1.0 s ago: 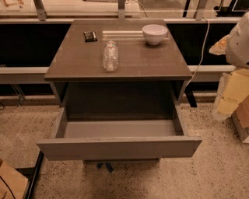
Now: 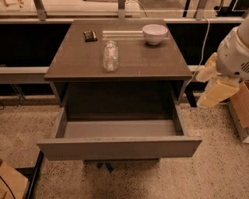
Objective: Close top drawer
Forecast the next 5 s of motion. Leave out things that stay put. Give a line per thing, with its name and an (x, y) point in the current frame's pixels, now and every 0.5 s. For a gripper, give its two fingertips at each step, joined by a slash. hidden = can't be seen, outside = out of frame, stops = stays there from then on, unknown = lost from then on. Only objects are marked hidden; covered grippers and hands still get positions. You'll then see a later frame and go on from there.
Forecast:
gray top drawer: (120, 121) (120, 121) (120, 121) (120, 121) (120, 121) (120, 120) (120, 116) (119, 111) (119, 108) (119, 104) (119, 104)
robot gripper with yellow fingers: (197, 79)/(200, 105) (189, 105)/(191, 110) (183, 110)/(185, 115) (175, 127)/(177, 132) (171, 145)/(173, 149) (172, 151)/(174, 155) (171, 150)/(173, 154) (167, 143)/(169, 147) (162, 131)/(163, 135) (162, 122)/(164, 125) (163, 122)/(164, 126)

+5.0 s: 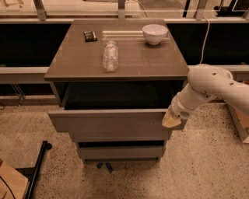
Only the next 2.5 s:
gray top drawer: (119, 104) (119, 102) (119, 99) (119, 96) stops
robot gripper with yellow fingers: (163, 122)/(164, 126) (161, 119)/(163, 123) (161, 115)/(163, 119) (161, 112)/(163, 116) (161, 109)/(162, 121) (161, 105)/(161, 126)

